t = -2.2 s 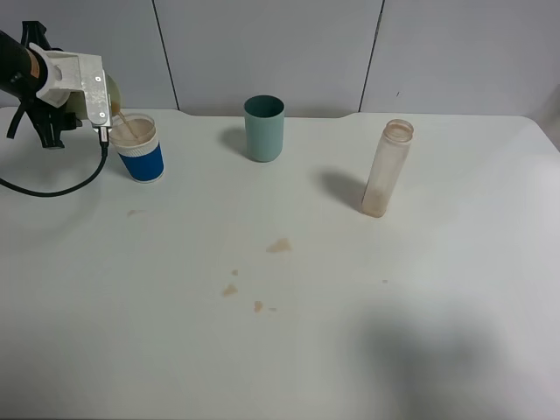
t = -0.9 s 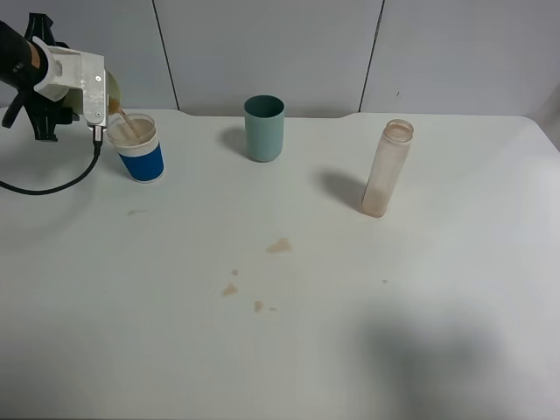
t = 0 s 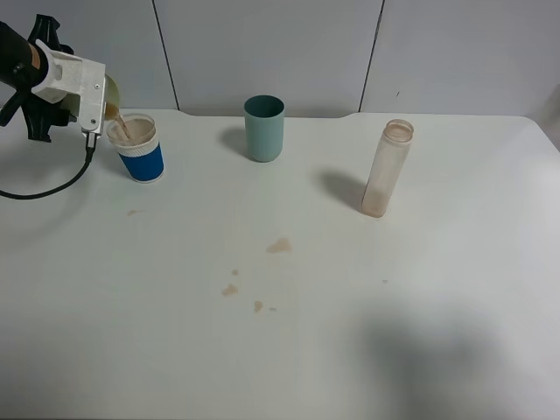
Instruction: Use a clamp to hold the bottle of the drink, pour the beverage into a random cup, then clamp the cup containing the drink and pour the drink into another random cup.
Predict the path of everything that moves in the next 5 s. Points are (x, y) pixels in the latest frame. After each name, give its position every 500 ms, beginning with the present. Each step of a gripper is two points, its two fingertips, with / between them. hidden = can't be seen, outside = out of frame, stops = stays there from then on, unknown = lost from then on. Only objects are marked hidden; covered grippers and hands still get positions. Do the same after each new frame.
pale green cup: (84, 94) (84, 93) (84, 90) (85, 88) (87, 88) (89, 88) (95, 85) (101, 84) (101, 83) (99, 82) (95, 74)
black robot gripper: (73, 118)/(73, 66) (71, 118)/(74, 66) (71, 114)/(73, 63) (72, 112)/(74, 60) (73, 112)/(77, 59) (75, 111)/(80, 59) (80, 108)/(87, 56) (83, 106)/(93, 54) (81, 104)/(96, 53) (77, 102)/(97, 52) (78, 95)/(87, 50)

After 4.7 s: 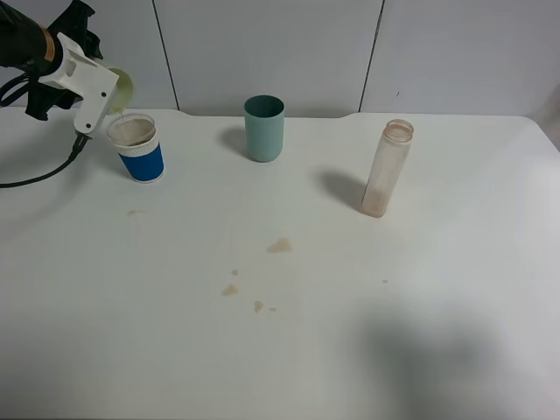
pale green cup: (99, 82) (92, 68) (85, 54) (70, 55) (43, 75) (16, 94) (21, 116) (45, 139) (59, 155) (59, 159) (59, 162)
black robot gripper: (75, 102)/(98, 52) (80, 91)/(79, 48) (84, 80)/(60, 44) (79, 81)/(42, 55) (62, 98)/(24, 83) (45, 115)/(6, 111) (53, 135)/(11, 134) (75, 156)/(28, 154) (89, 170)/(39, 167) (90, 172)/(40, 170) (91, 174)/(40, 172)

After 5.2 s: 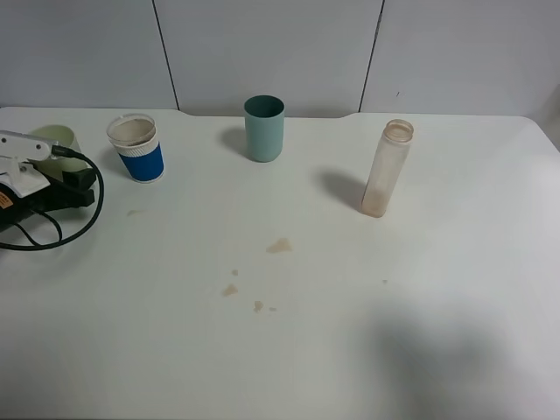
black robot gripper: (91, 174)/(40, 172) (92, 176)/(41, 174) (92, 176)/(37, 174) (94, 172)/(29, 171) (88, 153)/(19, 155) (76, 121)/(9, 124) (58, 97)/(3, 100) outside outside outside outside

